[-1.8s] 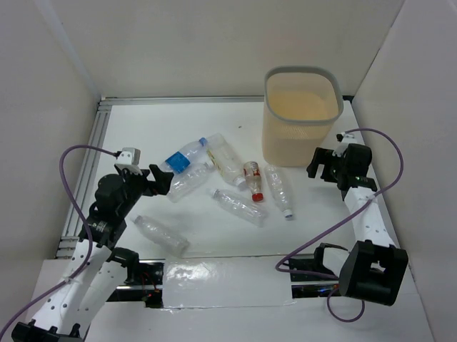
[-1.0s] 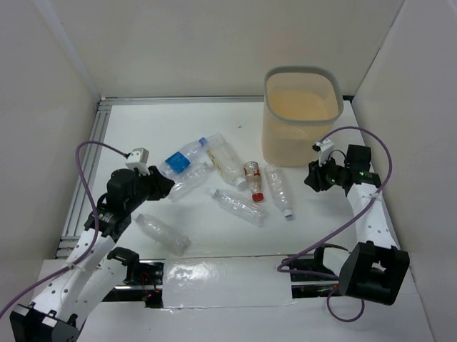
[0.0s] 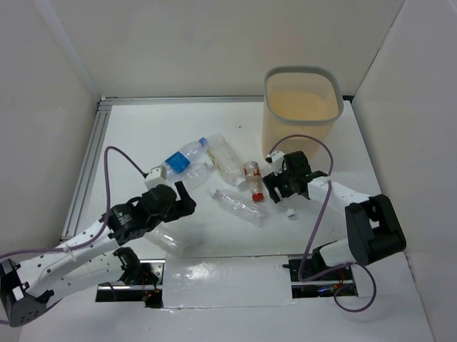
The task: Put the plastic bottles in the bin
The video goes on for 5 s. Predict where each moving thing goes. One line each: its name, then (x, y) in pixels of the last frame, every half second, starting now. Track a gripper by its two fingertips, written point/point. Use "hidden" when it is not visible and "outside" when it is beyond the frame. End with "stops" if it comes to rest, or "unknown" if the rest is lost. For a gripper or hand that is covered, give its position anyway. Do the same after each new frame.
slim clear bottle with white cap: (281, 191) (267, 173) (251, 142) (268, 96) hidden hidden hidden hidden hidden hidden hidden
clear bottle with white cap: (162, 235) (161, 236) (160, 236) (160, 236) (160, 236) (159, 235) (159, 234) (188, 188) (238, 103) (274, 75) (293, 66)
robot's left gripper: (173, 208)/(194, 202) (164, 229)/(185, 216) (169, 223)/(193, 210) (158, 221)/(183, 209) (153, 229)/(178, 219) (148, 243)/(172, 231) (159, 242)/(172, 234) (188, 211)/(203, 205) (235, 120)/(252, 119) (272, 82)/(284, 81) (285, 84)/(304, 83)
robot's right gripper: (271, 196)/(286, 186) (266, 188)/(275, 175) (240, 162)/(246, 144) (261, 87)/(278, 76) (285, 84)/(310, 73) (291, 90)/(311, 75) (287, 122)/(300, 109) (275, 174)/(280, 160) (288, 200)/(290, 195) (292, 201)/(295, 196) (288, 209)/(299, 188)

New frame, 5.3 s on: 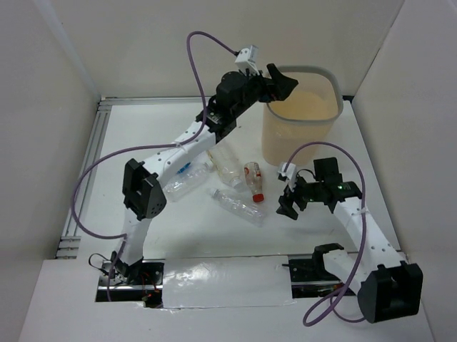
ribbed clear bottle with white cap: (239, 207) (239, 207) (238, 205) (237, 171) (256, 93) (295, 88) hidden hidden hidden hidden hidden
clear bottle with blue-and-white cap: (189, 181) (189, 181) (189, 181) (189, 181) (189, 181) (190, 181) (192, 180) (195, 178) (197, 176) (213, 150) (251, 108)
beige mesh bin: (301, 116) (301, 116) (301, 116) (301, 116) (301, 116) (301, 116) (302, 118) (307, 127) (310, 131) stops
robot's left gripper: (276, 81)/(297, 81) (187, 123)/(212, 125) (161, 182)/(186, 185) (167, 180)/(188, 189) (173, 177)/(193, 191) (176, 183)/(193, 197) (178, 175)/(194, 190) (180, 173)/(190, 183) (182, 173)/(193, 183) (190, 162)/(202, 172) (243, 93)/(259, 105)
robot's right gripper: (276, 211)/(283, 191) (252, 210)/(256, 191) (240, 217)/(245, 199) (232, 191)/(234, 179) (256, 80)/(268, 69) (289, 86)/(312, 77) (288, 123)/(305, 110) (279, 160)/(291, 141) (280, 157)/(294, 137) (296, 120)/(319, 104) (311, 107)/(311, 106)

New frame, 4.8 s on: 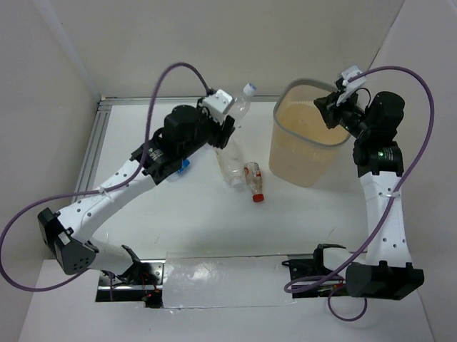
clear bottle with blue-and-white cap: (234, 115) (277, 97) (313, 82) (318, 136) (325, 135) (325, 135) (325, 135) (325, 135) (325, 135) (320, 138) (320, 138)
small bottle with red cap: (253, 181) (253, 181) (253, 181) (253, 181) (253, 181) (251, 181) (241, 176) (255, 120) (289, 100) (310, 125) (314, 130)
bottle with blue label: (184, 160) hidden hidden (184, 160) (183, 158) (181, 155) (162, 141) (161, 136) stops
large square bottle with pale label: (230, 160) (230, 160) (230, 160) (230, 160) (230, 160) (227, 161) (195, 169) (192, 172) stops
robot's left gripper: (219, 117)/(234, 127) (291, 90)/(302, 101) (305, 87)/(322, 98) (263, 73)/(284, 83) (181, 148)/(206, 154) (161, 159)/(187, 164) (150, 158)/(175, 160) (153, 148)/(176, 147) (143, 152)/(165, 146) (146, 161)/(167, 156) (151, 158)/(172, 153)
robot's right gripper: (315, 100)/(316, 99) (309, 126)/(309, 126) (297, 161)/(314, 142) (276, 184)/(283, 166) (256, 195)/(266, 181) (250, 197)/(262, 187) (247, 194)/(255, 186) (246, 141)/(254, 131) (305, 96)/(318, 92) (300, 111)/(322, 101) (296, 122)/(315, 110)

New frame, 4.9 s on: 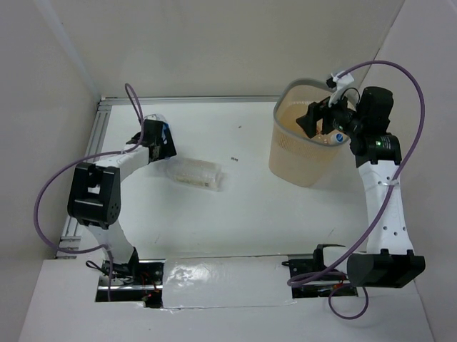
bottle with blue label: (163, 134) (163, 134) (172, 109) (251, 78) (318, 66) (311, 115) (309, 121) stops
robot's left gripper: (149, 158)/(170, 153) (162, 150)/(169, 148) (168, 131)/(177, 129) (228, 87)/(236, 88) (295, 99)/(301, 102) (295, 99)/(311, 105) (194, 111)/(216, 111) (154, 174)/(177, 170) (135, 193)/(158, 184) (134, 197)/(157, 188) (138, 197)/(160, 187)
robot's right gripper: (297, 119)/(317, 107) (288, 133)/(305, 120) (287, 137)/(303, 124) (329, 115)/(331, 114) (340, 117)/(340, 117) (318, 123)/(336, 117) (263, 156)/(272, 137) (209, 183)/(216, 162) (198, 177)/(206, 157) (198, 180)/(205, 160) (204, 184)/(209, 167)

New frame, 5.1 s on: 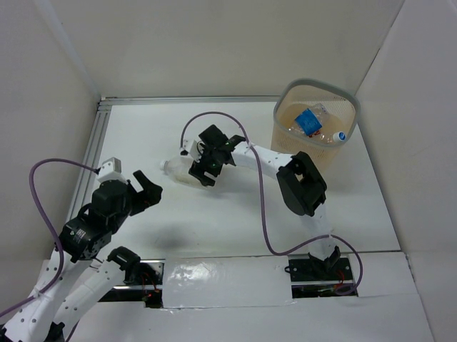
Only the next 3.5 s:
large square bottle with pale label: (189, 172) (186, 131) (259, 62) (296, 82) (306, 98) stops
robot's left gripper: (138, 197)/(161, 187) (143, 193)/(165, 184) (155, 185)/(177, 178) (163, 180)/(185, 175) (167, 172)/(189, 168) stops
robot's right gripper: (204, 184)/(210, 167) (203, 154)/(211, 135) (263, 89)/(285, 72) (304, 108)/(327, 99) (308, 115)/(333, 104) (287, 123)/(307, 102) (257, 150)/(270, 129) (250, 147)/(266, 133)

